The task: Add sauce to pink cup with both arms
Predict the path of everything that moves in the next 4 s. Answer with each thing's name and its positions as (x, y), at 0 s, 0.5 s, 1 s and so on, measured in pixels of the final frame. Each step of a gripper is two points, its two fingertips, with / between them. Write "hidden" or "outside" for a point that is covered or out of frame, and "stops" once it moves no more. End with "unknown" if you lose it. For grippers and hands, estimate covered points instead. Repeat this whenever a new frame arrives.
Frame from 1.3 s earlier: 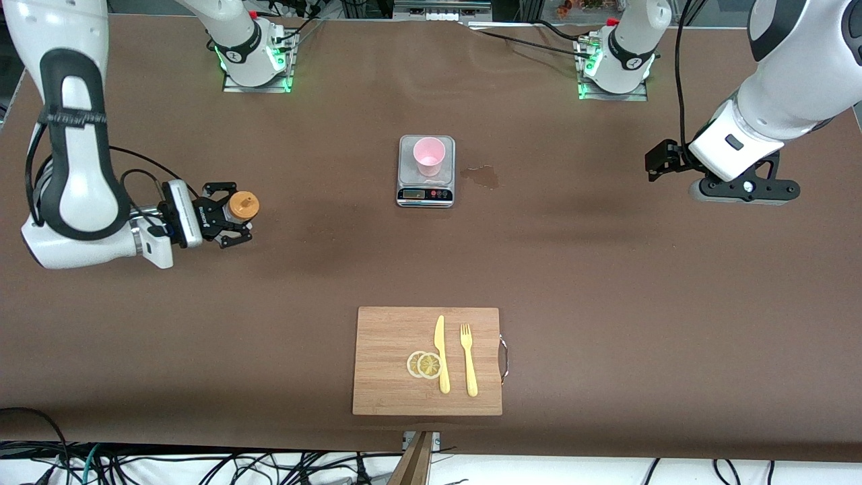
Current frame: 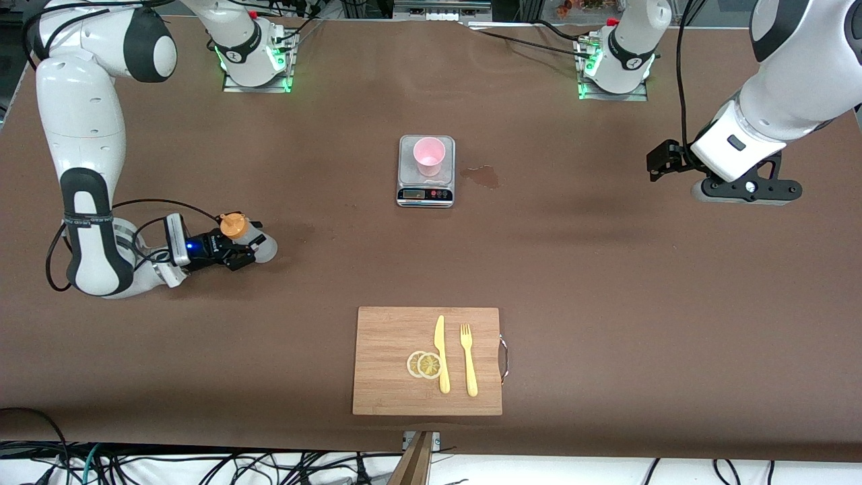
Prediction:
robot's left gripper: (654, 176)/(706, 178) (657, 176)/(709, 178) (655, 173)/(707, 175) (660, 174)/(711, 175) (657, 172)/(709, 175) (657, 174)/(710, 177) (670, 178)/(725, 180) stops
robot's right gripper: (268, 234)/(265, 223) (260, 247)/(252, 216) (237, 246)/(227, 216) (205, 243)/(191, 211) (154, 233)/(142, 192) (120, 212)/(121, 165) (75, 196)/(104, 154) (68, 172)/(118, 150) (67, 151)/(120, 143)

